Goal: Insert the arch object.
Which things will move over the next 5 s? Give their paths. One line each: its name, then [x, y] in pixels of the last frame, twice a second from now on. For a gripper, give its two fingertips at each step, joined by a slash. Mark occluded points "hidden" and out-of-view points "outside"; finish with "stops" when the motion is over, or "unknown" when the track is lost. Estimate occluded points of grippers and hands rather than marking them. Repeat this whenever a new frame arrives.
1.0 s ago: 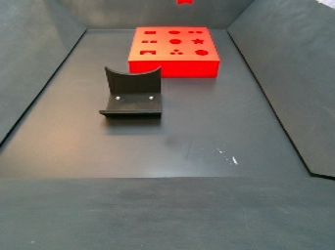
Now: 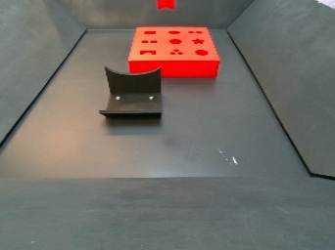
red arch peg: [166, 4] [155, 11] [145, 17] [139, 22] [139, 22] [140, 23] [141, 24] [141, 24] [148, 26] [145, 26] [145, 30]
robot gripper: outside outside outside [129, 7]/[148, 7] [129, 7]/[148, 7] [130, 9]/[149, 9] [131, 11]/[150, 11] [132, 12]/[150, 12] [138, 14]/[157, 14] [135, 16]/[153, 15] [135, 20]/[154, 19]

